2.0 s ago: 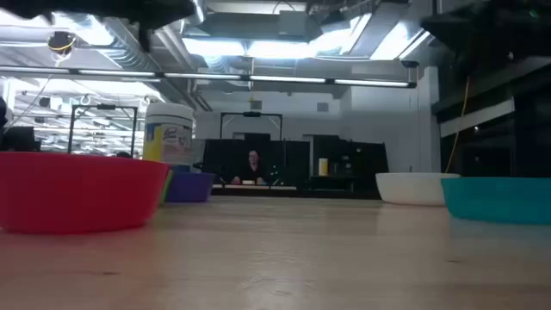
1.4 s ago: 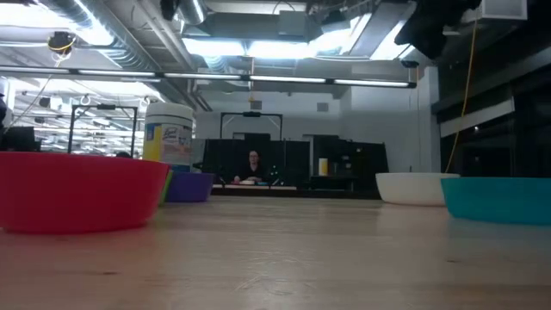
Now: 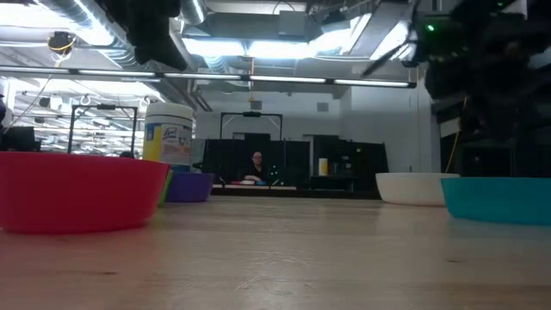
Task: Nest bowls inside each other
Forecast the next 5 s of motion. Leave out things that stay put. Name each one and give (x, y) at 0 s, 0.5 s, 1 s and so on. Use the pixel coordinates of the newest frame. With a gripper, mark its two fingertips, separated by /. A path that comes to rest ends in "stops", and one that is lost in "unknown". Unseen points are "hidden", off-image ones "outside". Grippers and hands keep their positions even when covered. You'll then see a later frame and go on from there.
teal bowl: (506, 201) (506, 201) (506, 201) (506, 201) (506, 201) (498, 196) (417, 148) (386, 116) (411, 138) (418, 156) (416, 155)
robot's left gripper: (186, 70)/(186, 69) (188, 68)/(188, 67) (188, 66)/(188, 65) (188, 65)/(189, 64) (188, 65)/(189, 64) (188, 65)/(189, 64) (196, 58)/(196, 57) (209, 42)/(209, 41) stops
robot's right gripper: (510, 136)/(505, 145) (502, 152)/(500, 163) (487, 154)/(489, 167) (460, 158)/(463, 169) (469, 179)/(475, 189) (461, 189)/(462, 192) (413, 155)/(413, 156) (401, 121)/(401, 121) (429, 136)/(429, 136) (436, 148)/(436, 148) (432, 148)/(433, 148)

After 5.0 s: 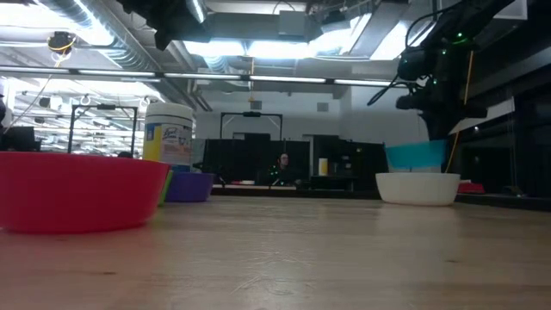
purple bowl: (183, 187) (183, 187) (183, 187) (183, 187) (183, 187) (183, 187) (183, 187) (183, 187) (183, 187) (213, 156) (250, 31)
robot's left gripper: (210, 42)/(210, 41) (209, 44)/(210, 43) (185, 83)/(185, 82) (185, 125)/(185, 120) (188, 133)/(189, 124) (186, 157)/(187, 147) (185, 170)/(186, 162) (179, 178)/(180, 170) (180, 197)/(181, 192) (222, 147)/(222, 147) outside
robot's right gripper: (432, 148)/(433, 148) (419, 145)/(434, 149) (342, 83)/(348, 94) (329, 11)/(333, 27) (329, 8)/(333, 25) (329, 4)/(332, 21) outside/(331, 17) outside/(331, 17) outside/(329, 15) (328, 1)/(329, 9) outside/(323, 1)

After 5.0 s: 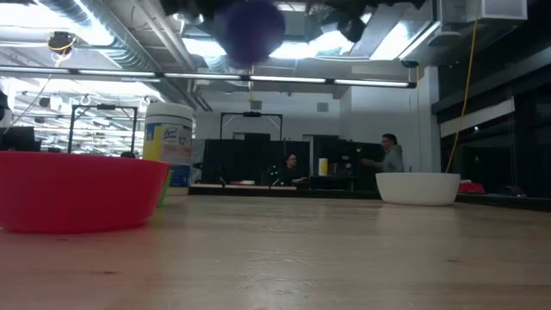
purple bowl: (250, 31) hidden hidden hidden hidden hidden (306, 23) (364, 116) (391, 130) (418, 151) (416, 161)
robot's left gripper: outside outside outside outside outside outside outside outside (253, 2)/outside (253, 1)/outside outside
robot's right gripper: outside/(323, 1) outside outside outside outside outside outside (349, 105)/(349, 105) (364, 133)/(364, 133) (392, 147)/(392, 147) (389, 156)/(389, 156)

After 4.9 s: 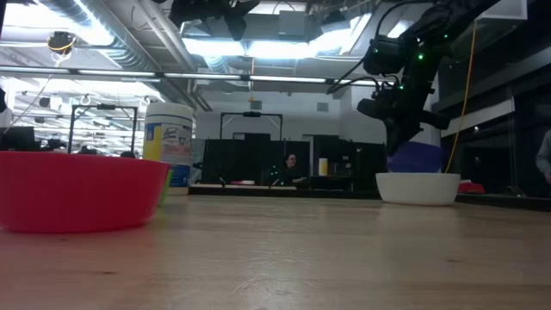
purple bowl: (415, 159) (418, 169) (422, 171) (420, 174) (419, 176) hidden hidden hidden hidden hidden hidden
robot's left gripper: outside outside outside outside outside outside outside (231, 50)/(228, 34) (201, 44)/(199, 24) (184, 83)/(189, 58) (133, 122)/(134, 101)
robot's right gripper: (389, 155)/(389, 155) (391, 166)/(391, 166) (395, 169)/(395, 169) (386, 169)/(396, 170) (397, 171)/(405, 171) (396, 171)/(406, 171) (347, 119)/(358, 127) (296, 1)/(297, 21) outside/(297, 4) outside outside

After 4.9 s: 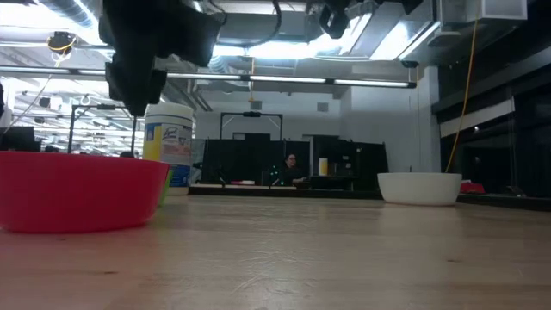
red bowl: (76, 191) (76, 191) (76, 191) (81, 173) (192, 90) (222, 67) (231, 54) (241, 42) (241, 46) (242, 46) (251, 42)
robot's left gripper: (138, 115)/(140, 93) (116, 145)/(115, 126) (126, 161)/(124, 142) (101, 188)/(100, 183) (223, 97)/(223, 96) (192, 64)/(192, 64) (233, 49)/(233, 49) (231, 29)/(231, 29) (236, 34)/(236, 34) (232, 34)/(232, 34) (244, 27)/(244, 27)
robot's right gripper: outside outside outside outside outside outside (265, 40)/(272, 49) (268, 38)/(276, 48) (261, 24)/(268, 36) (267, 33)/(274, 43) (272, 39)/(278, 47)

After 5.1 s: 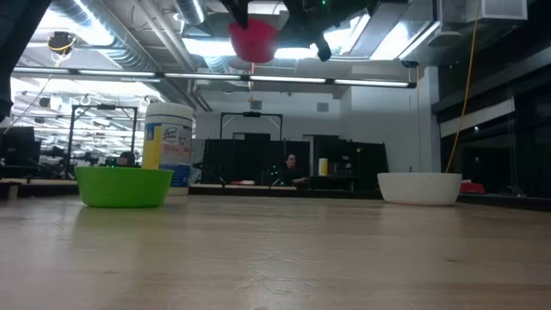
red bowl: (253, 40) (266, 46) (325, 98) (381, 129) (408, 150) (417, 157) (413, 157) (418, 153) (424, 153) (428, 166) (428, 174)
robot's left gripper: (245, 27)/(245, 27) outside outside outside outside outside outside stops
robot's right gripper: (273, 42)/(277, 46) (277, 49)/(277, 49) (342, 110)/(342, 110) (396, 128)/(397, 128) (425, 150)/(425, 150) (434, 156)/(434, 156) (433, 156)/(433, 156) (433, 151)/(433, 151) (450, 151)/(450, 151) (439, 150)/(448, 151) (434, 149)/(447, 151)

